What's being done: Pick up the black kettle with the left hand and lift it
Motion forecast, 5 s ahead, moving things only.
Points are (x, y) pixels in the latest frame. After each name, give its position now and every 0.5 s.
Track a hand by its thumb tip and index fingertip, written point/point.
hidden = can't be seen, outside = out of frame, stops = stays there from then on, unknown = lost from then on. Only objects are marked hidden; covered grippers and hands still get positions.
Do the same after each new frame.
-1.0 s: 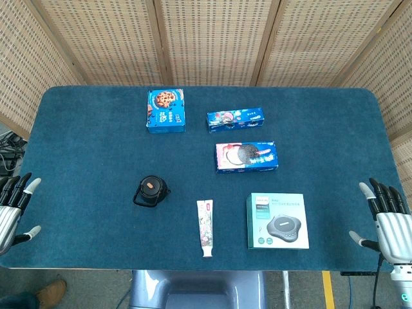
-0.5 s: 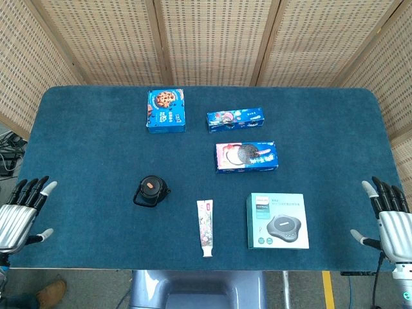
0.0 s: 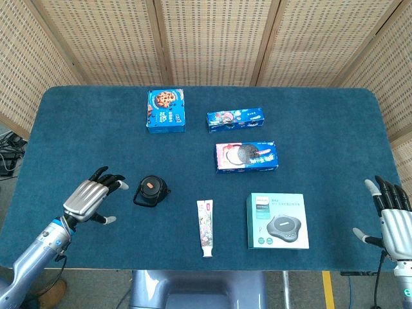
black kettle: (152, 191) (152, 191) (152, 191) (153, 191) (154, 196) (154, 196) (154, 198) (150, 202) (141, 210) (136, 210) (131, 211)
left robot hand: (115, 218)/(127, 187) (140, 224)/(153, 194) (143, 227)/(154, 200) (142, 227)/(153, 201) (141, 230)/(147, 210) (142, 233)/(148, 214) (143, 233)/(142, 222) (144, 227)/(135, 218) (141, 226)/(128, 216) (146, 220)/(120, 212) (131, 199)/(117, 209)

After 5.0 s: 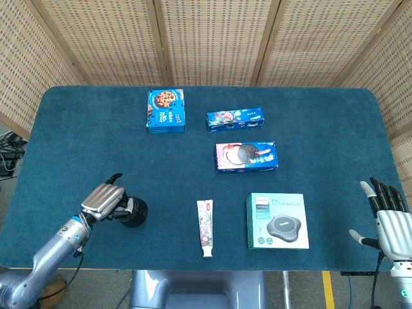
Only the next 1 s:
black kettle: (131, 211) (122, 212) (119, 211)

